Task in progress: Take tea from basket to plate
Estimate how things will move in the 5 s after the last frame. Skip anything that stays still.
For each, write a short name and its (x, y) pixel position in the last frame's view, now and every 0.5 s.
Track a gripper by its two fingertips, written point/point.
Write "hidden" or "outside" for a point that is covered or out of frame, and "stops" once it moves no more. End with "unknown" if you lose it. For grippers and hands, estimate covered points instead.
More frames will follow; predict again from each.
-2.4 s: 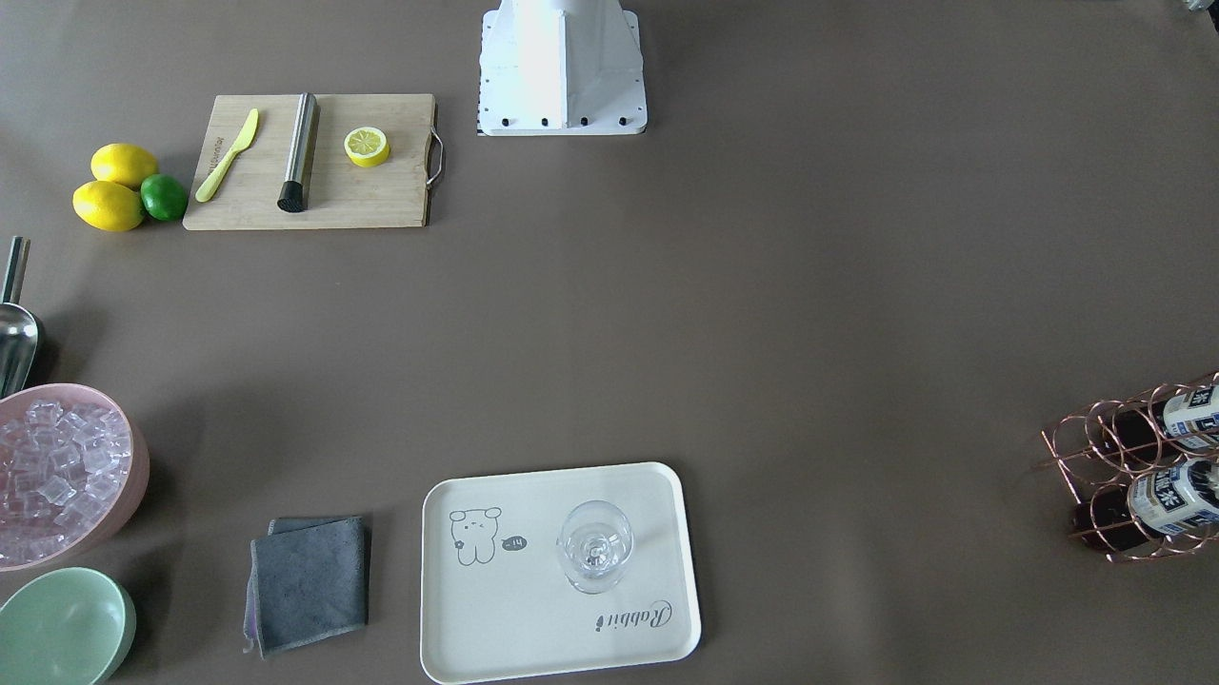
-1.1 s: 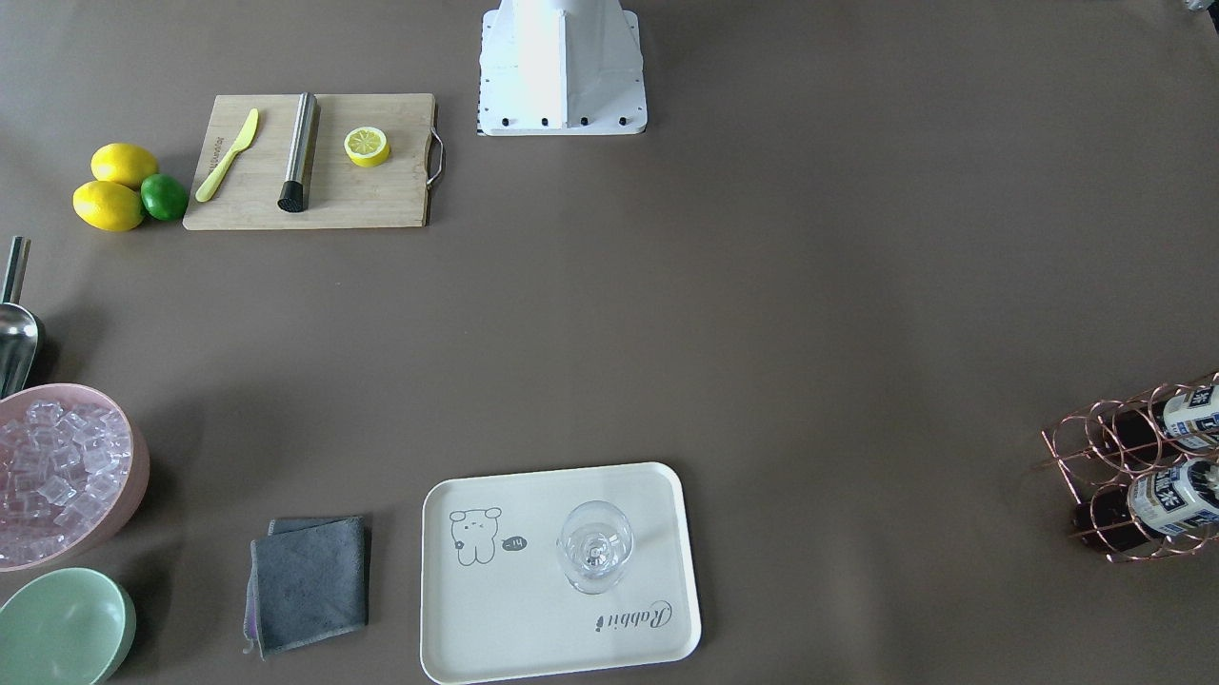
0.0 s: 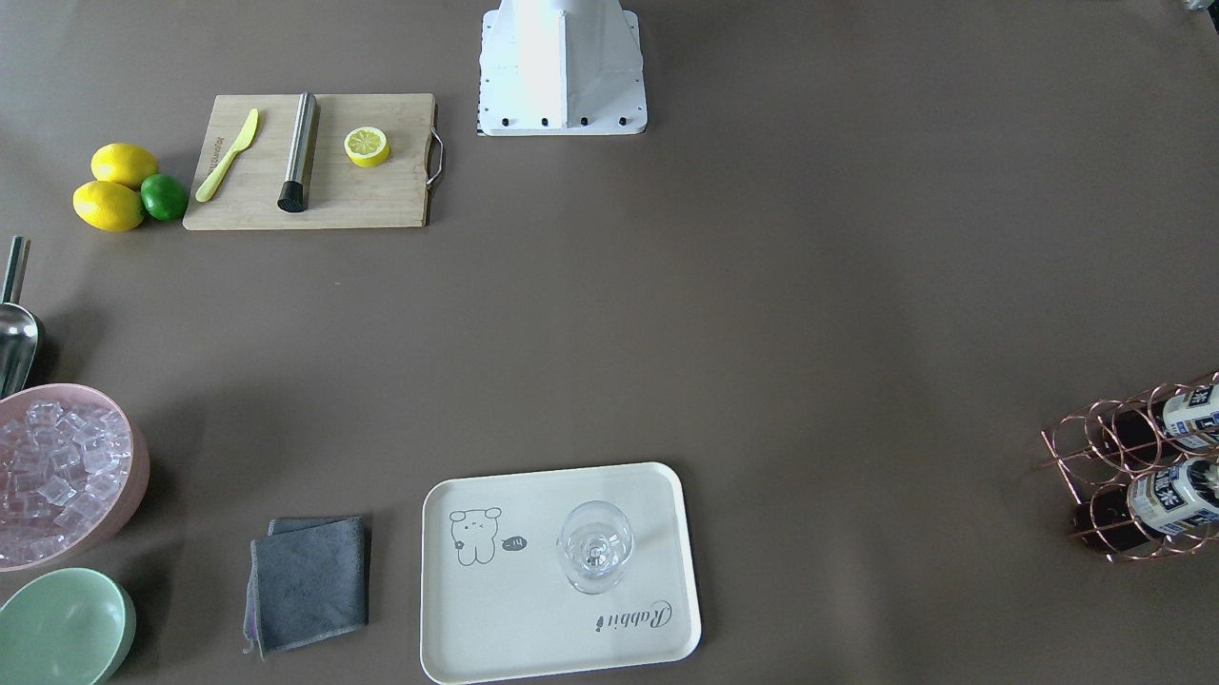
copper wire basket: (1170, 468) (1149, 442) (1129, 416) (1057, 384) (898, 343) (777, 304) (689, 269) (613, 240) (603, 243) (592, 246) (587, 248)
tea bottle with white cap: (1162, 502) (1139, 483) (1115, 465) (1031, 435) (843, 386) (707, 342) (616, 302) (539, 268) (530, 269) (520, 270) (516, 269)
tea bottle with white cap: (1185, 419) (1164, 392) (1144, 365) (1072, 334) (912, 297) (789, 262) (698, 230) (621, 204) (610, 204) (599, 205) (595, 205)
tea bottle with white cap: hidden hidden hidden hidden (926, 367) (873, 347) (773, 309) (690, 278) (679, 277) (668, 276) (663, 276)
robot's left gripper: outside outside outside outside (1049, 263)/(1037, 241) (851, 217)/(843, 195) (691, 179)/(688, 160) (632, 169)/(630, 151) (616, 160)/(614, 142) (608, 163)/(605, 146) (606, 162)/(604, 145)
robot's right gripper: outside outside outside outside outside outside (5, 256)/outside (188, 231)/(98, 286) (260, 232)/(180, 301) (408, 239)/(339, 307) (488, 216)/(424, 281)

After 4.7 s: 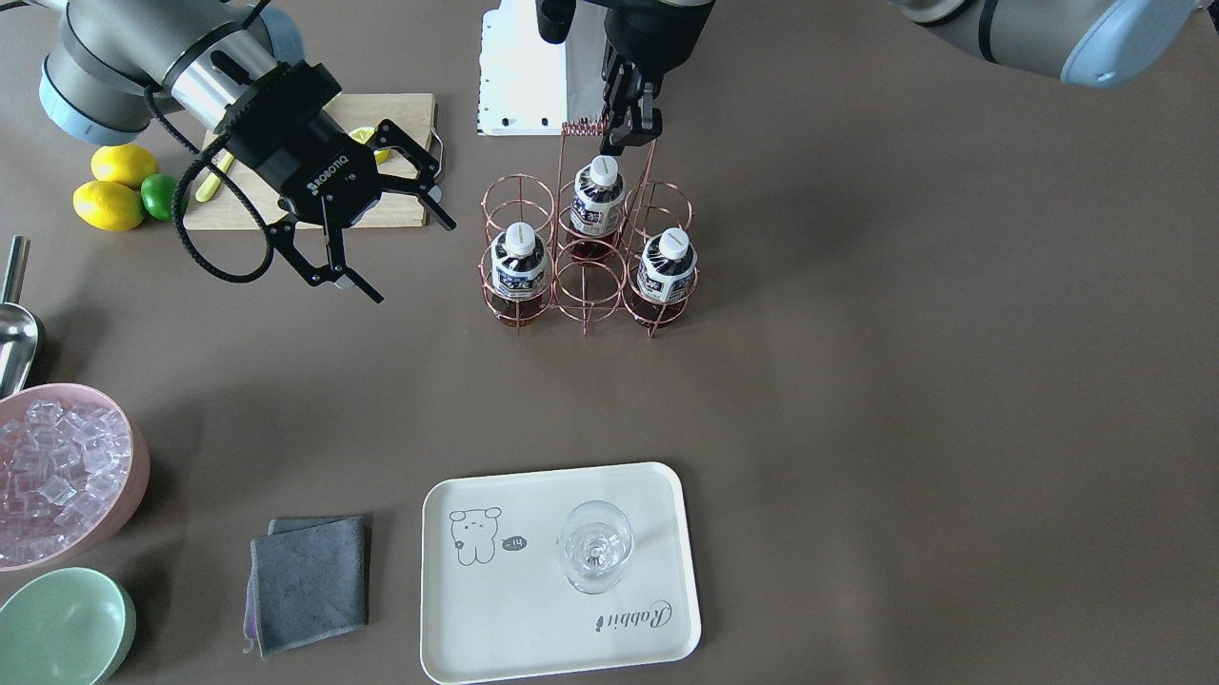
copper wire basket: (587, 247) (588, 248) (589, 249) (588, 249) (587, 251) (586, 252) (585, 253) (585, 253) (585, 253) (582, 255) (607, 269)
tea bottle with white cap: (516, 270) (516, 268) (516, 266) (516, 267) (513, 270) (511, 273) (498, 276) (452, 278) (406, 279) (349, 421) (388, 535)
tea bottle with white cap: (594, 205) (595, 205) (596, 205) (596, 206) (593, 207) (591, 208) (589, 210) (589, 210) (589, 211) (589, 216) (614, 231)
tea bottle with white cap: (663, 276) (663, 277) (663, 278) (663, 278) (664, 276) (664, 275) (665, 274) (664, 276) (663, 278) (661, 286) (693, 303)
robot's left gripper: (607, 163)/(604, 146) (606, 162)/(604, 144) (607, 164)/(604, 146) (606, 164)/(604, 146) (606, 164)/(604, 147) (607, 165)/(604, 147) (607, 164)/(605, 147) (608, 164)/(606, 147) (609, 166)/(607, 148) (613, 165)/(611, 147) (640, 176)/(636, 158)
robot's right gripper: (451, 230)/(384, 297) (516, 205)/(453, 267) (541, 186)/(481, 242) (550, 190)/(494, 243) (546, 212)/(489, 263) (542, 244)/(513, 270) (528, 240)/(506, 260) (519, 216)/(492, 238) (438, 232)/(402, 257) (338, 387)/(292, 415) (379, 580)/(335, 607)

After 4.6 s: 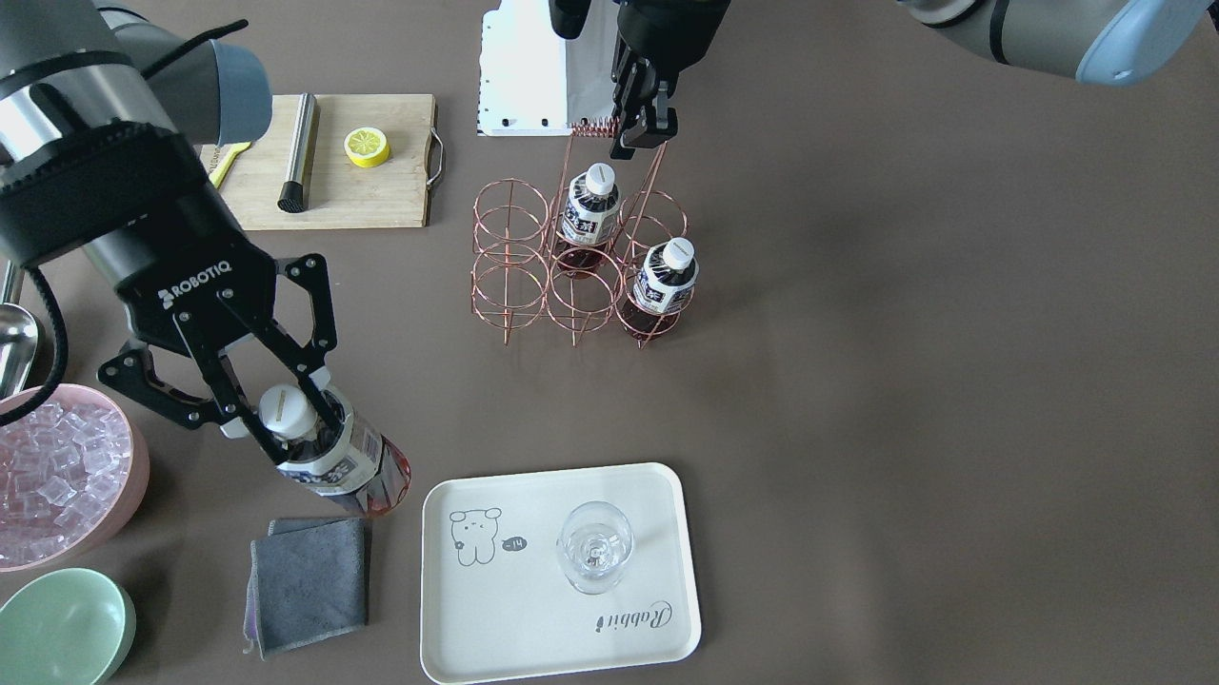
copper wire basket: (581, 255) (613, 272) (734, 332) (892, 404) (1021, 430) (1149, 455) (1194, 491) (1187, 494) (1177, 494) stops
tea bottle with white cap: (337, 453) (400, 554) (432, 579) (451, 569) (462, 574) (472, 578) stops
tea bottle with white cap: (589, 217) (620, 234) (745, 292) (908, 363) (1043, 389) (1177, 415) (1206, 450) (1204, 452) stops
tea bottle with white cap: (661, 287) (700, 306) (834, 370) (1003, 448) (1110, 471) (1217, 495) hidden hidden hidden hidden hidden
robot's left gripper: (616, 166)/(613, 148) (653, 181)/(648, 163) (804, 240)/(796, 220) (1042, 342)/(1029, 319) outside outside outside outside outside stops
robot's right gripper: (334, 431)/(288, 459) (398, 585)/(355, 612) (455, 573)/(419, 596) (468, 568)/(435, 589) (492, 560)/(459, 580) (492, 563)/(449, 591) (511, 538)/(421, 594) (487, 512)/(396, 574) (335, 472)/(239, 528) (88, 430)/outside outside

